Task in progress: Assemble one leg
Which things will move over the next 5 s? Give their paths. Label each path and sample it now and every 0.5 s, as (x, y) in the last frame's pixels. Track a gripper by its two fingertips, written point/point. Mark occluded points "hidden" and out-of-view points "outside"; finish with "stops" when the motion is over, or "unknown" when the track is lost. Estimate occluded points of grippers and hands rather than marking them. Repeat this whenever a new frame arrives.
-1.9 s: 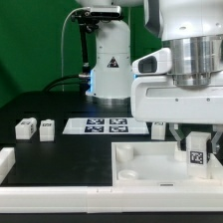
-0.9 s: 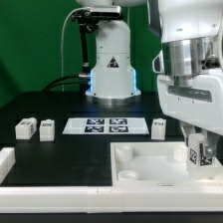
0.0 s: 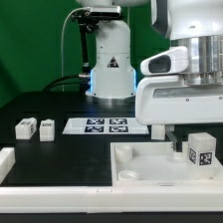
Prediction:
gripper: (184, 151)/outside (186, 152)/outside (194, 151)/(213, 150) (193, 148)/(208, 152) (197, 147)/(208, 153) (186, 147)/(221, 154) (185, 149)/outside (182, 152)/outside (181, 152)/outside (190, 150)/outside (205, 152)/(210, 152)

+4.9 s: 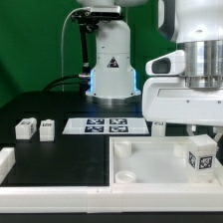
gripper: (204, 151)/(212, 152) (206, 153)/(207, 153) (206, 153)/(207, 153) (183, 147)/(220, 150) (186, 147)/outside (182, 151)/outside (192, 152)/(214, 151) (193, 152)/(214, 152) (189, 151)/(207, 154) (191, 151)/(200, 156) (186, 148)/(205, 158)

